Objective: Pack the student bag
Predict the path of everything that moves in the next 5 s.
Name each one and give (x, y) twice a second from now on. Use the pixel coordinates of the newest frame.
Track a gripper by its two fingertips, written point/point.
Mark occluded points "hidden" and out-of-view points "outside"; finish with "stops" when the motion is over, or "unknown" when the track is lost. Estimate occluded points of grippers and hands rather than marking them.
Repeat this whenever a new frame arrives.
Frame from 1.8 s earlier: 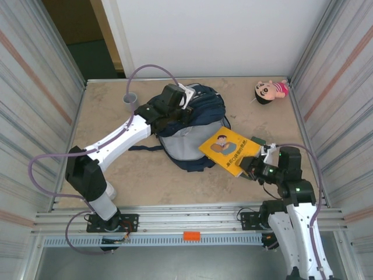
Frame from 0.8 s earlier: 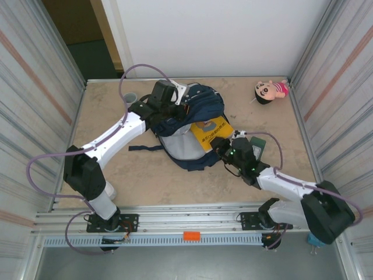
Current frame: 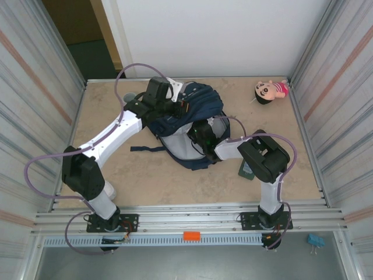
navy blue backpack: (189, 126) (188, 128) (192, 129) (192, 130) (192, 130) (192, 130) (194, 128) stops
robot's left gripper: (186, 104)/(187, 104) (183, 105)/(184, 105) (183, 110)/(184, 110) (194, 143)/(195, 144) (169, 127)/(181, 129) (143, 140)/(153, 138) (147, 141)/(156, 140) (161, 145)/(168, 147) (168, 147)/(171, 149) (171, 149)/(171, 149) (183, 161)/(183, 161)
robot's right gripper: (187, 119)/(188, 121) (189, 121)/(196, 135) (206, 128)/(215, 141) (221, 139)/(237, 143) (195, 166)/(209, 147) (190, 164)/(191, 161) (202, 149)/(202, 148) (212, 147)/(212, 147) (212, 147)/(212, 146) (210, 144)/(210, 143) (203, 143)/(203, 143)

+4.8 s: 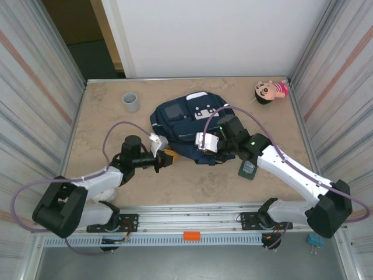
navy blue backpack: (194, 126) (196, 127) (197, 128) (199, 130) (199, 131) (199, 131) (199, 131) (199, 131) (195, 130) (190, 129) (185, 129)
robot's left gripper: (178, 156)/(178, 156) (165, 149)/(172, 157) (157, 147)/(168, 153) (162, 146)/(170, 154) (170, 145)/(173, 150) (171, 148)/(172, 150) (171, 147)/(172, 150) (172, 149)/(173, 150) (178, 154)/(178, 154) (183, 160)/(183, 161) (173, 163)/(173, 164)
robot's right gripper: (206, 144)/(206, 144) (205, 144)/(206, 144) (213, 144)/(213, 144) (214, 146)/(214, 146) (214, 147)/(214, 146) (214, 146)/(214, 145) (214, 146)/(214, 145) (214, 145)/(214, 145) (211, 146)/(211, 145) (202, 149)/(202, 148) (197, 149)/(206, 143)

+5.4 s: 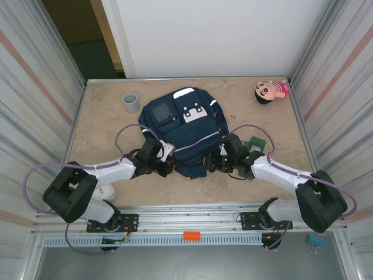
navy blue backpack: (184, 130) (182, 131) (179, 132) (179, 132) (178, 132) (176, 133) (174, 135) (175, 135) stops
robot's left gripper: (173, 166)/(174, 167) (186, 173)/(187, 173) (183, 160)/(192, 174) (173, 153)/(177, 170) (173, 163)/(173, 164) (182, 170)/(182, 170) (185, 171)/(185, 171) (185, 170)/(186, 171) (185, 171)/(185, 171) (185, 167)/(185, 168) (180, 163)/(180, 163)
robot's right gripper: (206, 160)/(213, 163) (202, 159)/(206, 161) (207, 147)/(215, 148) (205, 155)/(213, 154) (207, 158)/(215, 159) (210, 147)/(218, 148) (200, 154)/(210, 148) (184, 162)/(193, 153) (186, 157)/(188, 155) (201, 148)/(203, 147) (220, 142)/(222, 142)

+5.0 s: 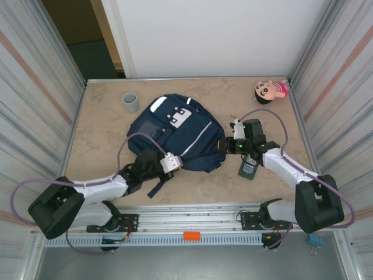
navy blue backpack: (177, 134) (175, 136) (173, 139) (188, 136) (191, 135) (193, 134) (189, 133) (183, 133) (182, 134) stops
robot's left gripper: (180, 163)/(180, 163) (161, 152)/(174, 161) (147, 159)/(160, 153) (154, 129)/(165, 121) (155, 167)/(164, 158) (163, 167)/(167, 161) (162, 154)/(162, 153) (154, 155)/(154, 155) (150, 154)/(150, 154) (143, 145)/(155, 142) (180, 149)/(187, 162)
robot's right gripper: (220, 142)/(222, 142) (214, 148)/(215, 149) (203, 158)/(205, 157) (186, 163)/(188, 163) (183, 160)/(185, 160) (180, 162)/(182, 162) (194, 153)/(196, 153) (196, 156)/(198, 155) (207, 151)/(209, 150) (206, 152)/(207, 151) (199, 150)/(201, 149)

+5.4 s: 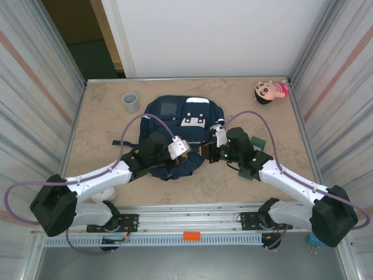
navy blue backpack: (180, 135) (180, 135) (180, 135) (180, 135) (180, 135) (180, 135) (180, 134) (180, 134) (179, 139) (178, 143) (178, 144)
robot's left gripper: (186, 152)/(186, 153) (184, 153)/(185, 154) (185, 153)/(186, 155) (185, 154)/(186, 155) (185, 154)/(186, 155) (185, 154)/(186, 155) (186, 152)/(187, 153) (186, 151)/(186, 153) (183, 155)/(184, 156) (171, 143)/(179, 157) (173, 149)/(176, 168)
robot's right gripper: (200, 146)/(202, 145) (202, 152)/(208, 150) (205, 148)/(211, 149) (197, 149)/(202, 149) (200, 147)/(207, 147) (196, 146)/(203, 145) (196, 153)/(199, 152) (208, 148)/(209, 148) (221, 143)/(222, 143) (224, 134)/(232, 135) (220, 143)/(228, 143)

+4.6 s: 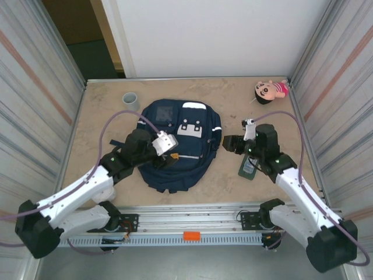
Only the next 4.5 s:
navy blue backpack: (178, 144) (178, 144) (178, 144) (177, 143) (174, 150) (172, 153) stops
robot's left gripper: (169, 139)/(177, 154) (174, 149)/(176, 168) (178, 150)/(179, 170) (179, 157)/(179, 158) (170, 158)/(170, 159) (168, 161)/(168, 161) (165, 159)/(165, 160) (165, 158)/(165, 159) (165, 157)/(165, 158) (164, 155)/(164, 155)
robot's right gripper: (224, 136)/(232, 136) (219, 144)/(228, 143) (219, 145)/(227, 144) (218, 144)/(227, 143) (210, 140)/(218, 139) (200, 144)/(207, 143) (199, 154)/(203, 153) (202, 158)/(207, 156) (201, 156)/(204, 156) (202, 151)/(203, 151)

